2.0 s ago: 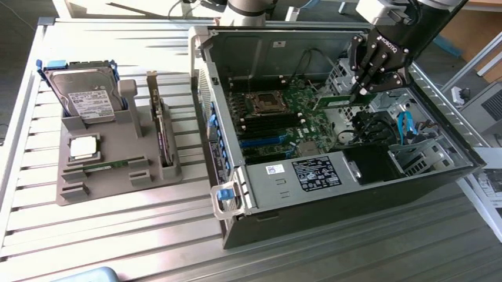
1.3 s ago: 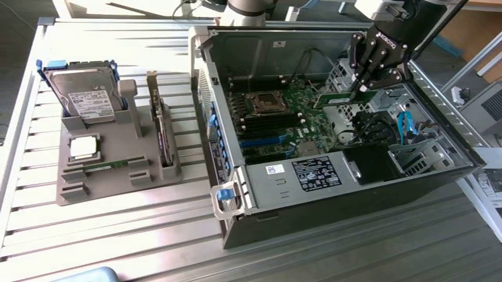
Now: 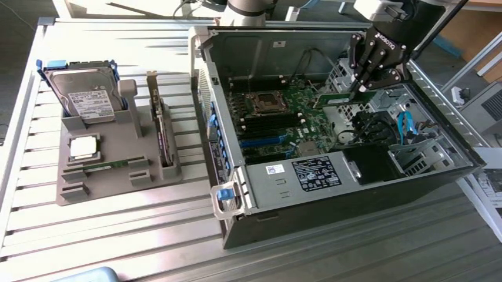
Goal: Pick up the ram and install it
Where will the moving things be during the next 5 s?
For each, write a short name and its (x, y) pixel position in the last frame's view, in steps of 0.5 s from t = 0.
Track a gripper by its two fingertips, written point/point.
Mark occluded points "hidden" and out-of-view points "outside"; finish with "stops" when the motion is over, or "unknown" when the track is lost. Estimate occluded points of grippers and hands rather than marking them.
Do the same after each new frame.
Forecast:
green RAM stick: (344, 99) (332, 101) (320, 103) (309, 105) (305, 107) (300, 109) (296, 111) (292, 114) (288, 115) (285, 116) (282, 117)
gripper: (332, 116)/(333, 117) (320, 117)/(321, 119) (307, 119)/(308, 121) (294, 123)/(295, 124) (288, 126)/(289, 127) (284, 127)/(285, 129) (282, 130)/(282, 132) (280, 133)/(280, 135) (274, 136)/(275, 137) stops

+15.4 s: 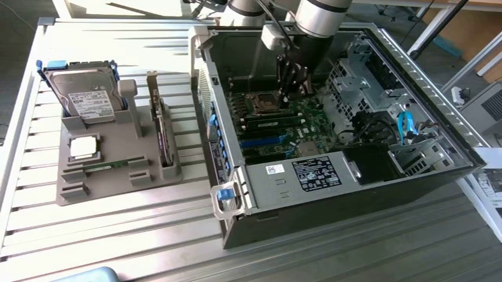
gripper: (268, 128)/(268, 128) (269, 124)/(269, 124) (269, 123)/(269, 123) (277, 123)/(277, 123) (288, 123)/(288, 123) (296, 123)/(296, 123) (297, 123)/(297, 123) (297, 123)/(297, 123) (297, 123)/(297, 123) (296, 125)/(296, 125) (294, 129)/(294, 129)

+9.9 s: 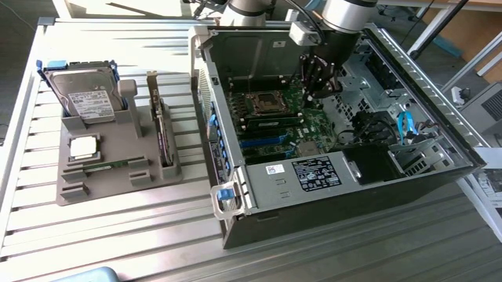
gripper: (292, 127)/(292, 127) (285, 128)/(285, 128) (274, 129)/(274, 129) (259, 131)/(259, 131) (249, 132)/(249, 132) (245, 134)/(245, 135) (243, 137)/(243, 137) (243, 138)/(243, 139) (242, 140)/(242, 140) stops

